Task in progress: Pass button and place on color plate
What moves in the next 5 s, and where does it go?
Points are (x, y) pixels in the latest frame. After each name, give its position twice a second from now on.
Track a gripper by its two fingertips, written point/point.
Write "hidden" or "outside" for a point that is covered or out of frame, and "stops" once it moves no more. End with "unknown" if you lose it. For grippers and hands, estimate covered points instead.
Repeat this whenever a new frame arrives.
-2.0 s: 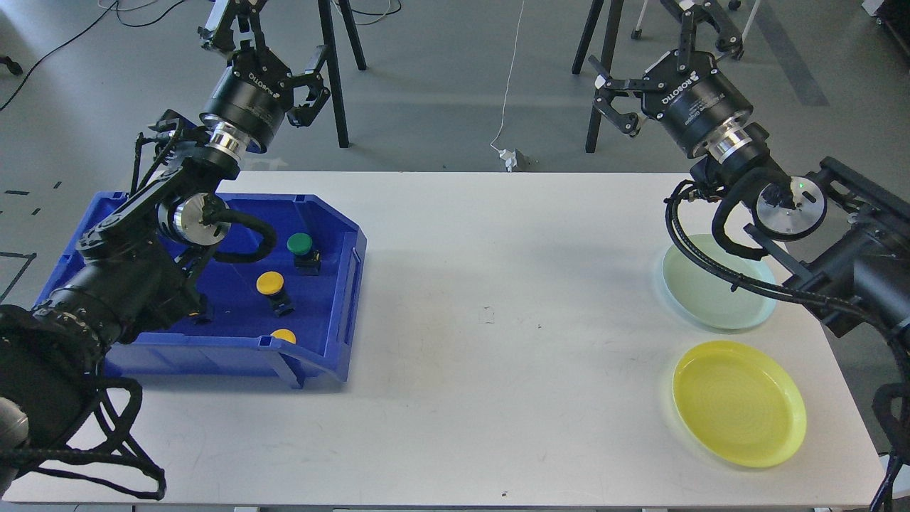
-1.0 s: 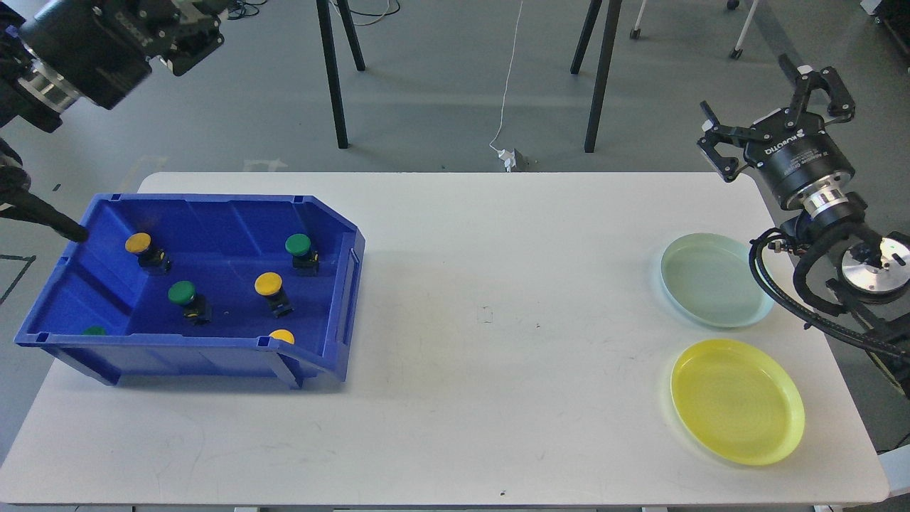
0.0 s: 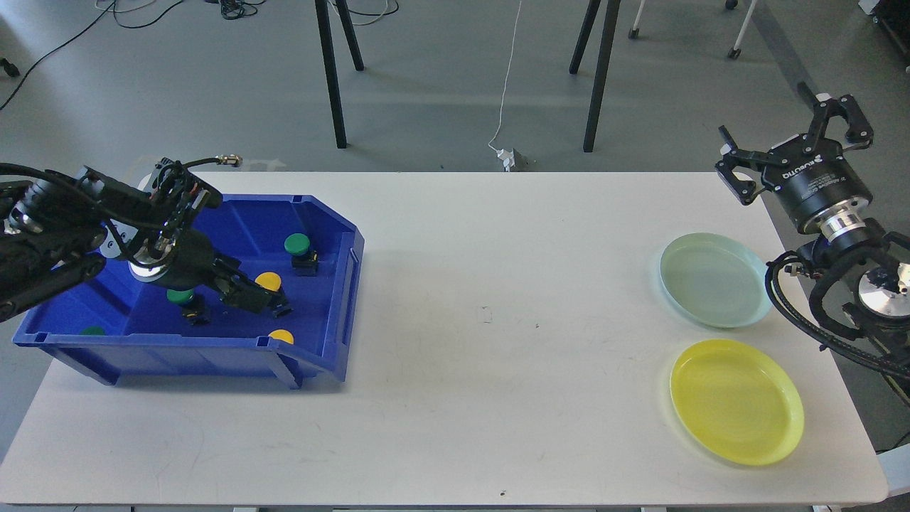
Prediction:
yellow push button: (274, 293) (274, 293) (274, 293) (274, 293) (282, 249) (319, 169) (449, 163) (468, 169) stops
robot's left gripper: (268, 295)/(229, 265) (275, 300)/(235, 273) (279, 303)/(241, 280) (275, 301)/(253, 290) (268, 292)/(267, 292) (297, 134)/(296, 134) (452, 157)/(452, 160) (458, 171)/(457, 173) stops
robot's right gripper: (798, 86)/(726, 125) (799, 97)/(727, 136) (802, 106)/(731, 144) (804, 116)/(733, 154) (803, 123)/(733, 160) (825, 89)/(750, 138) (669, 109)/(634, 179) (524, 116)/(501, 195) (486, 137)/(470, 214) (504, 143)/(489, 218) (478, 180)/(477, 189)

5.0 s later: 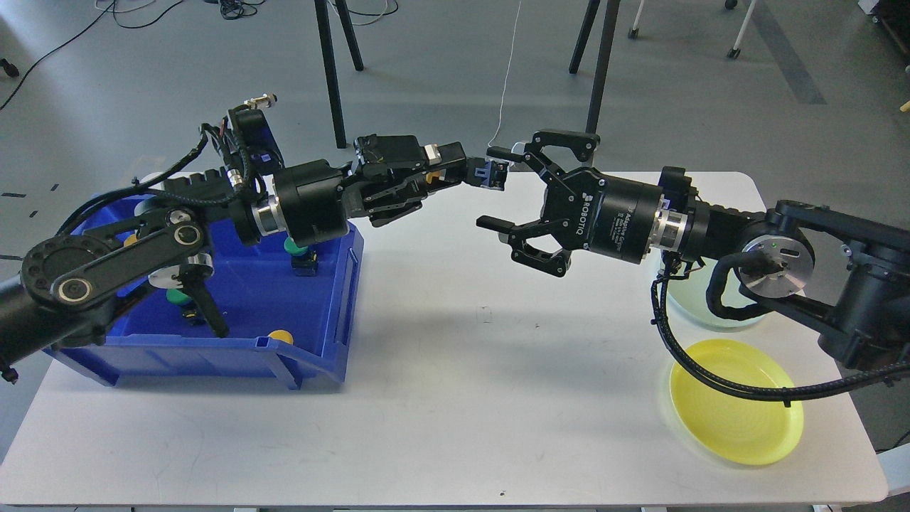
yellow push button: (469, 174) (466, 183) (520, 168) (706, 151) (796, 192) (810, 275) (752, 363) (732, 373) (737, 419) (737, 427) (737, 428)
robot's left gripper: (457, 171)/(457, 173) (450, 150)/(443, 194) (444, 149)/(438, 193) (449, 150)/(443, 195) (454, 146)/(448, 191) (408, 117)/(405, 164) (317, 144)/(286, 154) (211, 264)/(167, 236) (194, 294)/(149, 267) (205, 296)/(162, 272) (186, 309)/(153, 290)
robot's right gripper: (478, 180)/(477, 189) (477, 181)/(477, 182) (530, 167)/(530, 168) (717, 152)/(717, 153) (808, 196)/(808, 196) (823, 280)/(823, 281) (769, 360)/(776, 377) (754, 337)/(770, 386) (755, 330)/(770, 380) (764, 334)/(779, 384) (766, 337)/(780, 387)

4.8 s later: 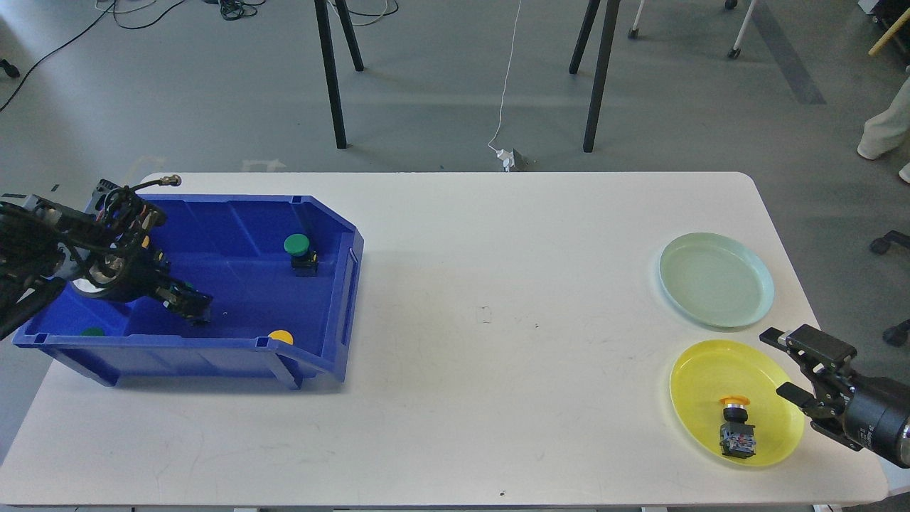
green push button: (188, 302) (190, 302) (191, 302) (207, 283) (325, 179) (476, 121) (540, 141) (546, 159) (546, 159) (546, 161) (548, 171)
robot's left gripper: (199, 300)/(160, 277) (183, 310)/(151, 292) (193, 302)/(171, 292) (189, 290)/(188, 290) (272, 189)/(271, 188) (468, 120)/(468, 120) (525, 161)/(525, 161) (525, 162)/(524, 162) (525, 162)/(524, 163) (526, 162)/(525, 162) (531, 143)/(512, 164)
robot's right gripper: (765, 336)/(780, 387) (766, 340)/(780, 390) (766, 344)/(779, 394) (767, 342)/(780, 393) (822, 288)/(817, 346) (892, 173)/(849, 241) (861, 132)/(809, 200) (670, 127)/(642, 195) (554, 134)/(545, 198) (530, 147)/(529, 152) (530, 152)/(530, 153)

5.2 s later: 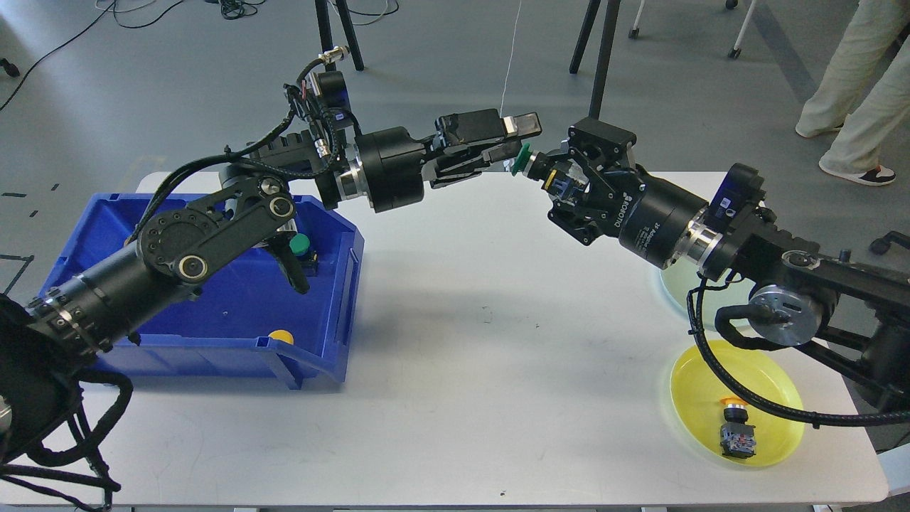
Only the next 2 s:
green push button: (549, 175) (640, 162) (694, 278) (773, 257) (776, 256)
robot's left gripper: (530, 130)/(512, 156) (530, 131)/(511, 158) (530, 131)/(512, 157) (533, 132)/(514, 159) (510, 96)/(496, 132)
robot's right gripper: (539, 154)/(539, 155) (628, 145)/(628, 145) (741, 206)/(741, 206) (721, 247)/(721, 248) (699, 170)/(698, 199)

